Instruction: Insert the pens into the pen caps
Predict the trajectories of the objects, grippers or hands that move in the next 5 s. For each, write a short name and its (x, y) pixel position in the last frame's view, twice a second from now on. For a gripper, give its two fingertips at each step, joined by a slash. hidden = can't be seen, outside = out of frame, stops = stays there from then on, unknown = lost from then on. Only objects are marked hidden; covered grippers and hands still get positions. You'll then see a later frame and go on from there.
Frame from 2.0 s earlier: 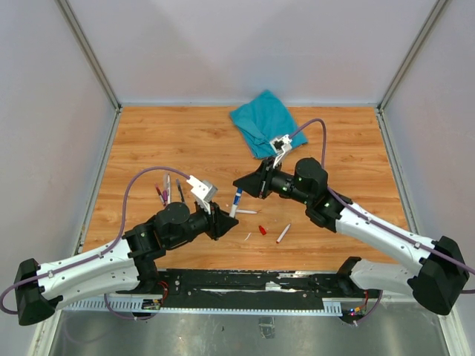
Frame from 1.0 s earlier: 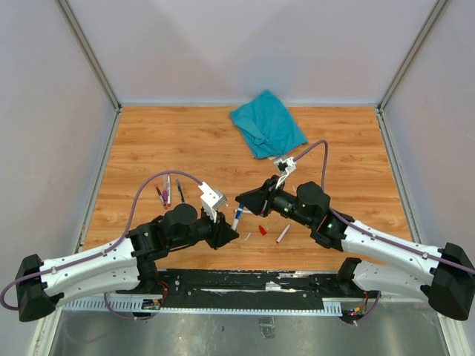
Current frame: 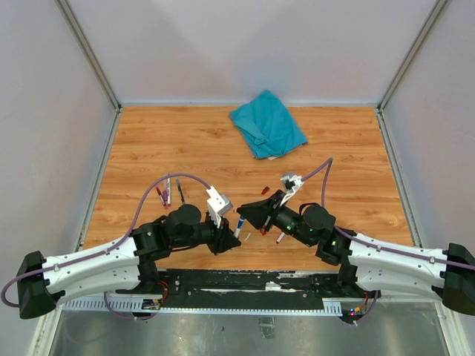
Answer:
white marker with blue cap: (240, 226) (244, 213) (235, 188) (223, 177) hidden (212, 184) (212, 182) (213, 181) (212, 182) hidden (212, 182)
robot's left gripper: (239, 236)/(241, 239) (246, 224)/(248, 227) (240, 207)/(243, 208) (225, 193)/(228, 194) (209, 193)/(212, 193) (209, 194)/(212, 193) (210, 189)/(215, 188) (210, 188)/(215, 188) (210, 191)/(213, 190) (206, 194)/(214, 193) (200, 181)/(212, 179)
robot's right gripper: (237, 213)/(239, 211) (249, 199)/(252, 196) (256, 198)/(272, 185) (281, 187)/(302, 181) (280, 202)/(302, 195) (280, 210)/(302, 203) (281, 213)/(302, 206) stops

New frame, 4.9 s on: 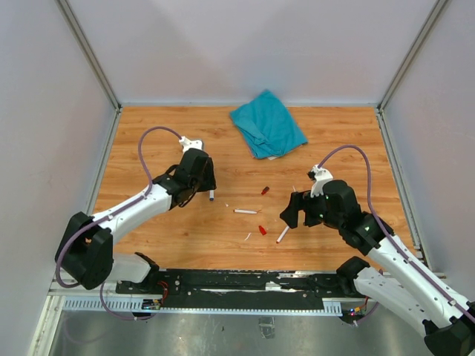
slim white pen: hidden hidden hidden (168, 190) (168, 190) (168, 190) (171, 188) (173, 186) (191, 172) (242, 193) (257, 198)
robot's left gripper: (201, 181)/(214, 180) (188, 188)/(199, 186) (173, 189)/(180, 186) (167, 191)/(172, 188) (167, 194)/(172, 192) (167, 195)/(172, 193) (168, 194)/(172, 193) (171, 192)/(173, 191) (189, 176)/(190, 175) (242, 198)/(244, 198) (255, 204)/(256, 205)
robot's right gripper: (281, 215)/(303, 209) (283, 217)/(306, 211) (284, 218)/(306, 213) (284, 219)/(306, 214) (283, 219)/(305, 214) (282, 220)/(304, 215) (282, 221)/(304, 215) (282, 220)/(304, 215) (281, 216)/(302, 211) (267, 199)/(282, 199) (260, 192)/(267, 194)

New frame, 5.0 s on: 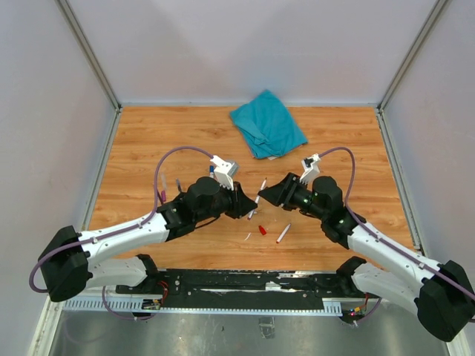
slim white pen: (258, 198) (264, 202) (271, 205) (277, 209) (279, 211) stops
red and black pen: (160, 197) hidden hidden hidden hidden (160, 197) (160, 197) (158, 198) (150, 201) hidden hidden
robot's left gripper: (255, 204)/(257, 205) (255, 204)/(257, 205) (225, 196)/(236, 196) (183, 192)/(193, 189) (165, 196)/(172, 193) (158, 201)/(164, 198) (159, 195)/(165, 193) (160, 193)/(166, 191) (163, 193)/(168, 191) (167, 193)/(169, 192) (172, 193)/(173, 192)
robot's right gripper: (259, 193)/(265, 194) (254, 197)/(255, 197) (266, 200)/(267, 200) (276, 206)/(277, 206) (278, 209)/(280, 209) stops

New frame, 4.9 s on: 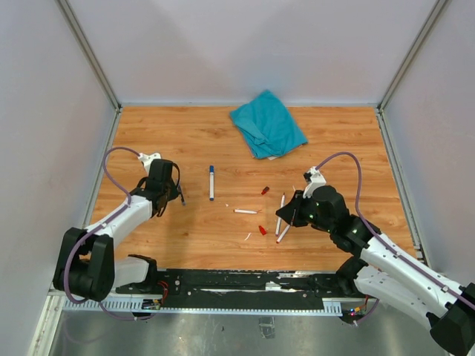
slim white pen: (281, 214) (280, 213) (281, 213) (283, 213) (284, 212) (269, 205) (255, 203) (243, 200) (230, 194) (217, 189) (204, 182)
robot's left gripper: (171, 191)/(173, 191) (187, 199)/(188, 198) (219, 213)/(221, 213) (229, 226)/(235, 227) (228, 217)/(238, 218) (236, 212)/(246, 216) (243, 213)/(252, 218) (247, 214)/(251, 216) (245, 214)/(247, 215) (227, 207)/(229, 207) (201, 192)/(204, 192)
robot's right gripper: (278, 212)/(280, 211) (278, 210)/(280, 210) (280, 211)/(281, 211) (282, 210)/(283, 210) (282, 209)/(284, 209) (266, 202)/(268, 202) (250, 199)/(251, 199) (242, 202)/(243, 202) (244, 204)/(251, 203) (259, 208)/(274, 206) (242, 221)/(256, 217)

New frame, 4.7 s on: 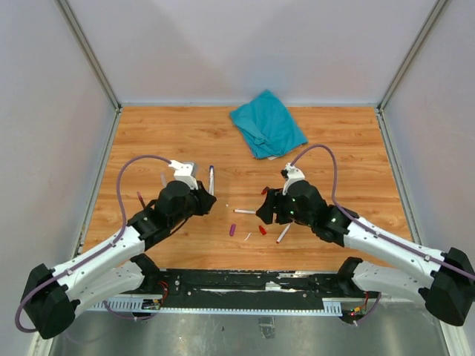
slim white pen: (212, 186) (197, 178) (183, 170) (176, 167) (175, 167) (177, 167) (180, 168) (184, 170) (207, 180) (233, 194) (246, 198)
purple pen cap: (232, 230) (232, 230) (232, 230) (232, 230) (232, 230) hidden hidden hidden (251, 202) (264, 193) (264, 182)
robot's left gripper: (213, 197)/(215, 198) (197, 183)/(200, 183) (181, 181)/(184, 181) (180, 182)/(183, 182) (179, 182)/(182, 182) (180, 182)/(182, 182) (179, 182)/(182, 182) (186, 184)/(189, 184) (202, 190)/(204, 190) (234, 208)/(236, 209) (247, 212)/(249, 214)
robot's right gripper: (257, 212)/(273, 209) (232, 223)/(246, 219) (232, 226)/(247, 226) (230, 227)/(242, 230) (227, 227)/(238, 229) (229, 228)/(237, 230) (234, 228)/(235, 228) (232, 221)/(233, 221) (243, 207)/(244, 206) (265, 191)/(266, 191) (264, 180)/(264, 180)

